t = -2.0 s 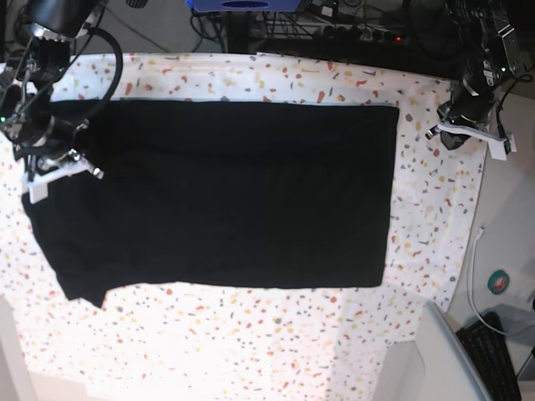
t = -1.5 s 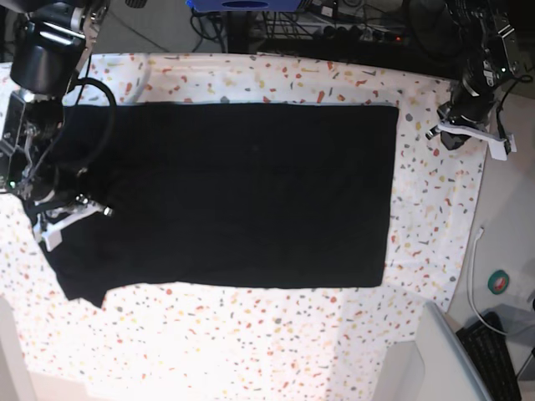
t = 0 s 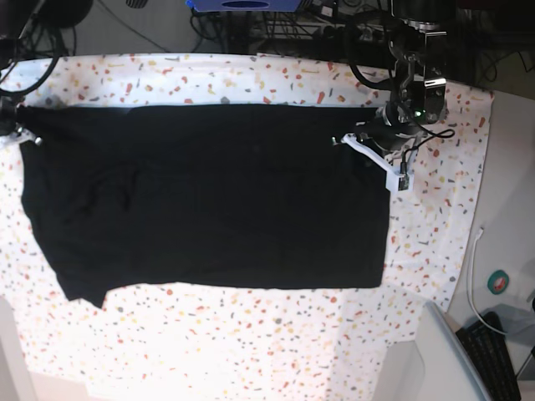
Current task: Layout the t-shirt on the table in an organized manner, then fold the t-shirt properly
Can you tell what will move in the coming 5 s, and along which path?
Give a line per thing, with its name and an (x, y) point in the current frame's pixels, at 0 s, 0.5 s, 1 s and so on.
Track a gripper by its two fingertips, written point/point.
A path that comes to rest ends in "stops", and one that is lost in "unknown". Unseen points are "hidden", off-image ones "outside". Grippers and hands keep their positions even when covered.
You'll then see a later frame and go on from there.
black t-shirt: (207, 196) (203, 196) (207, 196) (206, 199) (204, 201) (203, 202) (212, 193) (213, 191) (213, 191) (214, 186) (217, 178)
robot's left gripper: (361, 157)/(361, 157) (366, 160)/(366, 160) (387, 144)/(387, 144) (389, 146)/(388, 146) (393, 152)/(393, 152) (393, 153)/(393, 153) (397, 130)/(397, 130) (410, 143)/(410, 143) (390, 138)/(390, 138) (400, 125)/(400, 125) (402, 118)/(402, 118)
robot's right gripper: (25, 136)/(25, 135) (6, 148)/(6, 148) (31, 146)/(10, 135) (25, 129)/(16, 124) (9, 129)/(8, 128) (11, 129)/(10, 128) outside (39, 145)/(25, 143) (53, 128)/(53, 128) (50, 101)/(50, 101) (42, 115)/(42, 115)

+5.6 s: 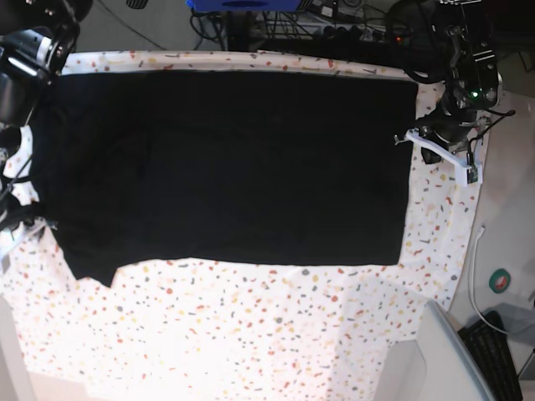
black t-shirt: (220, 169) (219, 169) (215, 170) (206, 174) (212, 172) (210, 173) (208, 174) (227, 163) stops
robot's left gripper: (430, 159)/(430, 159) (448, 137)/(448, 137) (446, 138)/(446, 138) (446, 139)/(445, 139) (411, 153)/(411, 153) (395, 148)/(394, 148) (403, 141)/(403, 141) (427, 140)/(427, 140) stops
robot's right gripper: (39, 235)/(19, 229) (45, 222)/(29, 214) (31, 227)/(30, 226) (37, 200)/(36, 200) (61, 157)/(59, 157) (56, 260)/(44, 256) (58, 263)/(39, 250) (58, 229)/(38, 218) (51, 267)/(30, 256) (79, 255)/(58, 245) (60, 259)/(59, 258)

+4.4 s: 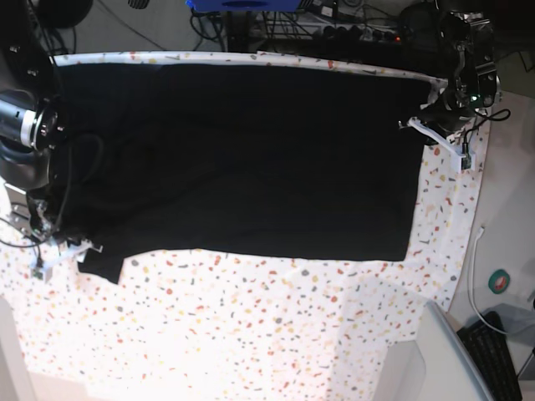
black t-shirt: (230, 161) (229, 161) (227, 161) (227, 160) (227, 160) (227, 160) (227, 161) (228, 162) (229, 162) (228, 161) (230, 148)
robot's left gripper: (429, 139)/(429, 139) (428, 139)/(428, 139) (433, 151)/(432, 151) (441, 235)/(408, 247) (419, 255)/(386, 264) (420, 252)/(387, 260) (402, 258)/(378, 261) (393, 257)/(392, 257) (399, 265)/(397, 265) (411, 257)/(410, 257) (425, 220)/(424, 220)
robot's right gripper: (79, 256)/(58, 246) (63, 258)/(62, 258) (63, 247)/(63, 247) (66, 249)/(65, 249) (64, 246)/(63, 246) (65, 244)/(64, 244) (65, 241)/(64, 241) (66, 241)/(65, 241) (68, 258)/(67, 258) (54, 247)/(53, 247) (48, 223)/(47, 223)

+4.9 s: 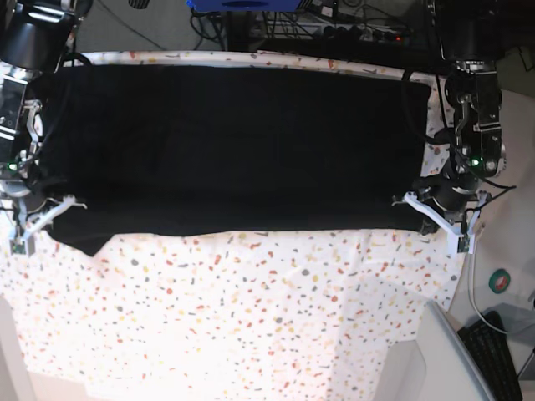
black t-shirt: (230, 151) (229, 137) (229, 126) (229, 124) (229, 124) (227, 124) (234, 128) (234, 128) (235, 128) (234, 128) (239, 127)
robot's left gripper: (427, 231)/(426, 231) (420, 183)/(418, 183) (418, 156)/(417, 156) (417, 154)/(416, 154) (457, 184)/(421, 182) (377, 157)/(377, 157) (389, 160)/(389, 160) (394, 167)/(394, 167) (409, 166)/(409, 166) (422, 167)/(422, 167) (428, 168)/(428, 168)
robot's right gripper: (48, 233)/(47, 232) (48, 192)/(47, 192) (47, 156)/(46, 155) (53, 143)/(52, 143) (44, 161)/(23, 158) (49, 159)/(49, 159) (37, 184)/(36, 184) (82, 214)/(61, 211) (89, 218)/(68, 215) (70, 220)/(69, 220) (72, 159)/(71, 159)

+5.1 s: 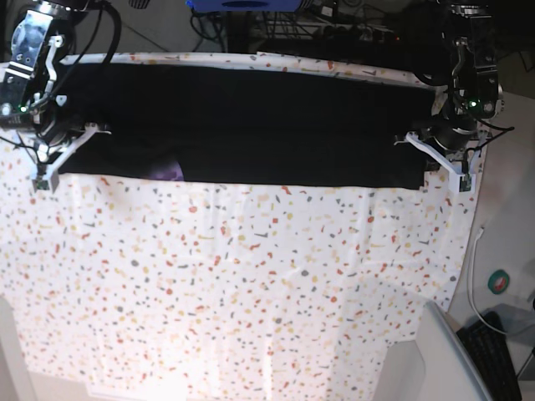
black t-shirt: (240, 127) (240, 127) (238, 134) (236, 141) (234, 148) (232, 150) (232, 148) (233, 147) (235, 147) (239, 149) (229, 149)
robot's left gripper: (428, 168)/(428, 168) (429, 168)/(429, 168) (421, 166)/(421, 167) (382, 163)/(382, 163) (379, 174)/(379, 174) (473, 168)/(452, 184) (425, 155)/(394, 168) (423, 167)/(395, 181) (438, 170)/(435, 171) (387, 177)/(384, 178) (290, 177)/(287, 176)
robot's right gripper: (72, 151)/(72, 151) (80, 139)/(63, 136) (92, 125)/(91, 124) (82, 148)/(82, 148) (74, 175)/(74, 174) (50, 171)/(50, 171) stops

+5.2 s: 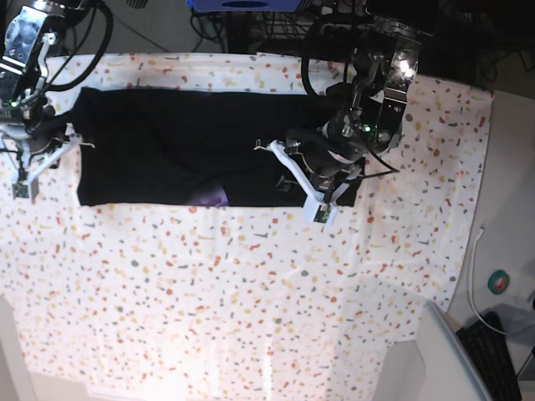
black t-shirt: (222, 149) (219, 149) (216, 150) (216, 149) (216, 149) (213, 148) (205, 146) (198, 143) (193, 142) stops
robot's left gripper: (282, 186)/(279, 185) (277, 190)/(274, 190) (261, 193)/(258, 192) (261, 184)/(258, 183) (261, 186)/(257, 185) (254, 186)/(218, 171) (248, 195)/(233, 187) (258, 205)/(258, 205) (255, 213)/(255, 213) (427, 189)/(427, 189) (484, 152)/(484, 152)
robot's right gripper: (52, 169)/(52, 169) (53, 170)/(52, 170) (57, 167)/(56, 167) (56, 171)/(56, 171) (56, 171)/(56, 171) (57, 171)/(56, 171) (56, 170)/(56, 170) (67, 176)/(66, 176) (65, 168)/(65, 168) (185, 135)/(177, 138) (232, 117)/(207, 126)

